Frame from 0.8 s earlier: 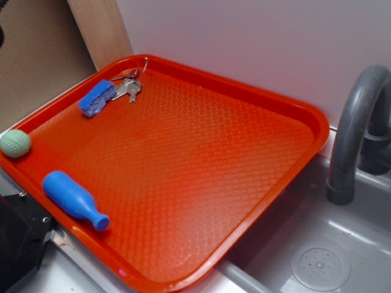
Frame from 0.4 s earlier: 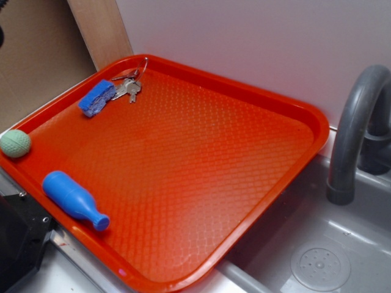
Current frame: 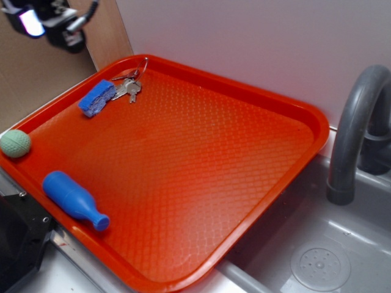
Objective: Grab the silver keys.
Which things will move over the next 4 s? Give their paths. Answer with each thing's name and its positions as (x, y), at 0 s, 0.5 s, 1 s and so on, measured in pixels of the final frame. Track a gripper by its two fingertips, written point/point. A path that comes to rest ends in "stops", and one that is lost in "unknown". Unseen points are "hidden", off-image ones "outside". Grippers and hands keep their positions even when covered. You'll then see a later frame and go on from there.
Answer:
silver keys on a ring: (129, 84) (129, 84) (129, 84) (129, 84) (129, 84) (129, 84) (129, 85) (121, 69) (113, 53)
robot's right gripper: (42, 35)/(72, 47) (71, 37)/(109, 48) (77, 45)/(112, 48) (104, 49)/(137, 51) (118, 64)/(149, 68) (131, 72)/(156, 77) (142, 75)/(152, 77) (135, 44)/(142, 46) (106, 17)/(111, 18)

